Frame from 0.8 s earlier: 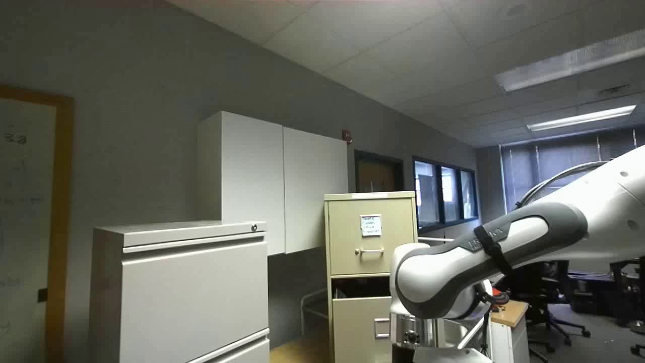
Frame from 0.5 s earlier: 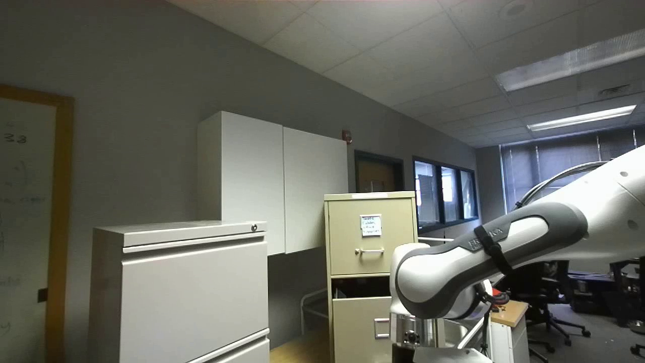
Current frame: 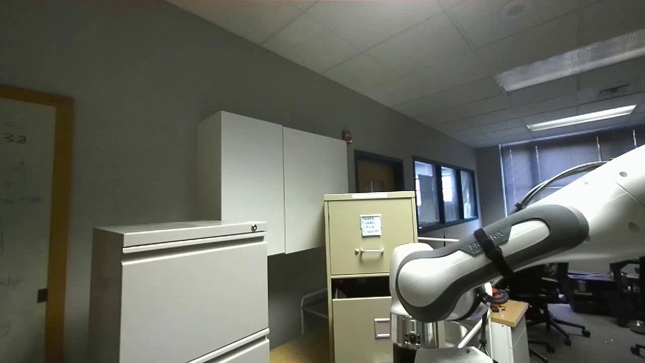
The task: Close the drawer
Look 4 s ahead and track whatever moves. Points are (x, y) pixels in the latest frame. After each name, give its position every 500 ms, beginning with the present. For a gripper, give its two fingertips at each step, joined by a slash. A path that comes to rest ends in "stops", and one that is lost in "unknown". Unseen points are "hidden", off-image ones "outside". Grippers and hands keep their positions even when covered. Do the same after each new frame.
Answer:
beige filing cabinet drawer: (386, 339) (386, 339) (386, 339) (386, 339) (386, 339) (386, 339) (384, 334) (381, 325) (378, 318)
robot gripper: outside outside outside outside outside (361, 343)/(393, 335) (359, 336)/(390, 329) (356, 323)/(385, 318) (353, 313)/(381, 309)

